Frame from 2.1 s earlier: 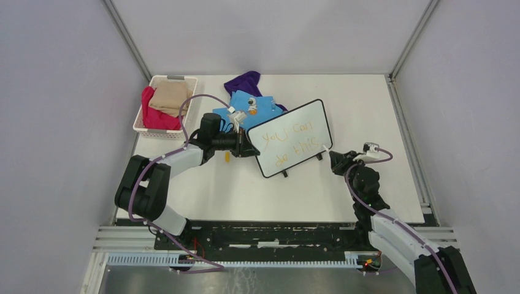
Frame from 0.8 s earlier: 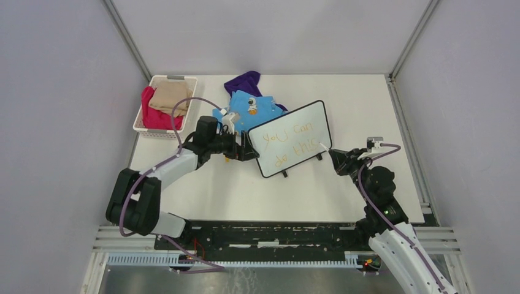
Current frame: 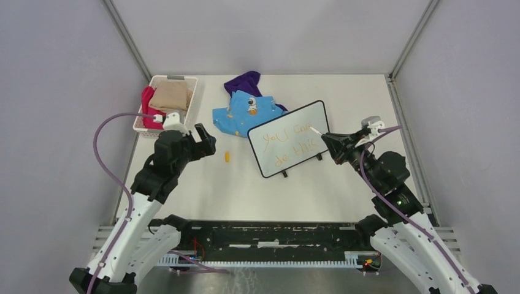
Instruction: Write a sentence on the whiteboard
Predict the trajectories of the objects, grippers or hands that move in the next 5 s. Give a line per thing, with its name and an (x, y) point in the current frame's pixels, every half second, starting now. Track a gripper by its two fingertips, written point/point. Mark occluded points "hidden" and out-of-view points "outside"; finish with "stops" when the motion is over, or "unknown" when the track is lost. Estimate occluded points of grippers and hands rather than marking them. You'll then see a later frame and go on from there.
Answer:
yellow marker cap: (227, 157) (227, 157) (227, 157) (227, 157) (227, 157) (227, 157) (227, 157) (227, 157) (227, 158) (230, 162) (229, 167)
white marker: (321, 135) (314, 136) (321, 144) (326, 147) (327, 149) (328, 149) (328, 149) (331, 148) (334, 148) stops
robot's left gripper: (192, 144)/(214, 138) (198, 151)/(220, 145) (209, 155)/(229, 150) (219, 151)/(233, 148) (220, 154)/(231, 152) (221, 156)/(229, 154) (225, 155)/(232, 155) (225, 155)/(231, 155) (227, 156)/(229, 155) (228, 159)/(230, 158) (228, 166)/(230, 166)
robot's right gripper: (324, 134)/(325, 133) (317, 135)/(319, 135) (323, 144)/(324, 143) (328, 147)/(330, 147) (329, 149)/(331, 149) (329, 150)/(330, 149) (330, 148)/(331, 147) (333, 148)/(335, 147) (335, 148)/(337, 148) stops

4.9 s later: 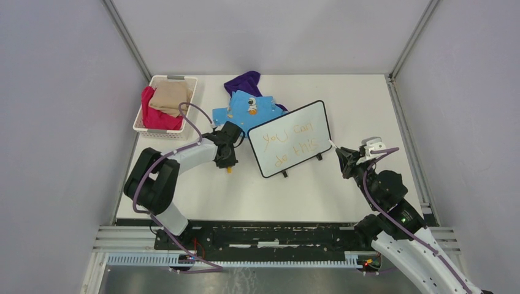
yellow marker cap: (229, 167) (230, 168) (230, 168) (227, 169) (228, 169) (229, 169) hidden hidden (247, 98) (255, 93) (251, 79)
white marker: (336, 148) (336, 148) (336, 149) (336, 149) (337, 149) (337, 149) (338, 142) (334, 121) (323, 108) (319, 122) (300, 126)
robot's left gripper: (228, 166)/(230, 166) (225, 167)/(232, 166) (225, 167)/(232, 166) (223, 171)/(229, 170) (225, 169)/(231, 168) (228, 168)/(230, 168) (217, 156)/(219, 155) (229, 103)/(231, 103) (248, 101)/(248, 102) (255, 90)/(255, 91) (257, 69)/(256, 70)
robot's right gripper: (338, 148)/(340, 147) (338, 148)/(340, 147) (338, 149)/(339, 148) (337, 149)/(339, 148) (338, 149)/(340, 149) (338, 149)/(340, 149) (339, 147)/(340, 146) (334, 117)/(336, 116) (326, 109)/(328, 107) (320, 123)/(321, 122) (307, 120)/(309, 119)

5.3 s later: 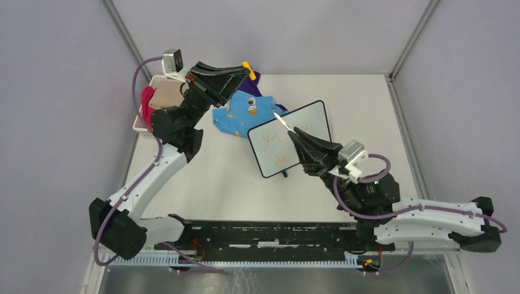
yellow marker cap: (249, 71) (253, 82) (255, 90) (249, 82) (253, 84) (255, 90) (253, 95) (254, 97) (258, 100) (262, 103) (264, 105)
white marker: (289, 128) (297, 131) (302, 133) (298, 134) (295, 135) (289, 136) (285, 137) stops
robot's left gripper: (249, 66)/(249, 67) (239, 80)/(238, 80) (256, 87)/(256, 86) (249, 80)/(249, 79) (256, 82)/(256, 81) (254, 89)/(254, 88) (252, 94)/(251, 93) (254, 95)/(254, 94) (258, 98)/(258, 98) (262, 102)/(262, 101) (264, 104)/(264, 103)
robot's right gripper: (291, 128)/(293, 127) (301, 135)/(303, 134) (303, 135)/(305, 133) (300, 136)/(302, 134) (296, 136)/(298, 135) (289, 137)/(291, 136) (287, 137)/(289, 136) stops

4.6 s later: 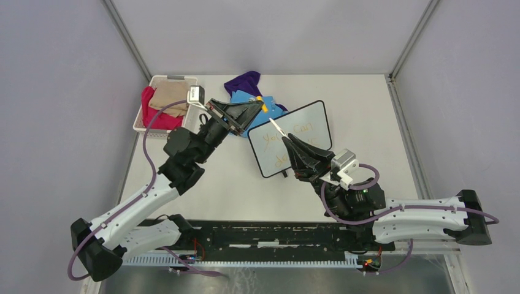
yellow marker cap: (262, 104) (264, 106) (266, 108) (266, 109) (266, 109) (266, 109) (266, 109) (266, 109) (269, 110) (274, 114) (278, 113)
robot's left gripper: (263, 102)/(262, 101) (265, 104)/(264, 103) (265, 105)/(265, 104) (266, 106)/(266, 106) (266, 107)/(266, 106) (266, 107)/(266, 106) (266, 107)/(266, 106) (267, 107)/(267, 106) (269, 109)/(269, 108) (275, 113)/(275, 112) (281, 113)/(281, 112)

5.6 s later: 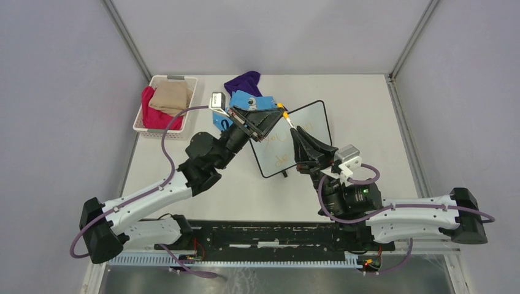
yellow marker cap: (284, 111) (286, 107) (289, 102) (289, 101) (289, 105) (286, 109) stops
white marker: (293, 128) (296, 124) (297, 119) (299, 118) (301, 122) (298, 125) stops
robot's left gripper: (285, 111)/(285, 110) (287, 108)/(287, 108) (289, 106)/(289, 105) (279, 116)/(280, 115) (284, 102)/(287, 100) (292, 104)/(293, 104) stops
robot's right gripper: (295, 126)/(297, 125) (296, 123)/(298, 122) (298, 118)/(300, 117) (300, 116)/(302, 115) (302, 122)/(304, 121) (298, 125)/(300, 124) (300, 126)/(301, 125) (299, 125)/(301, 124) stops

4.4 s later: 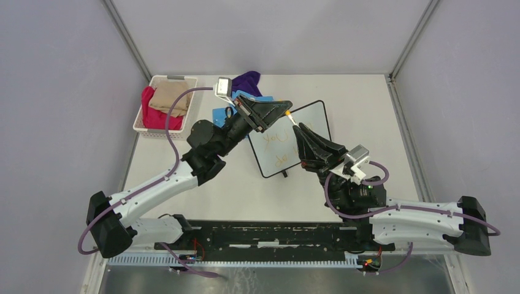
robot's left gripper: (293, 104)/(293, 104) (293, 104)/(293, 104) (294, 103)/(293, 103) (292, 106)/(292, 106) (294, 125)/(296, 126) (278, 105)/(279, 104) (284, 108)/(283, 108) stops

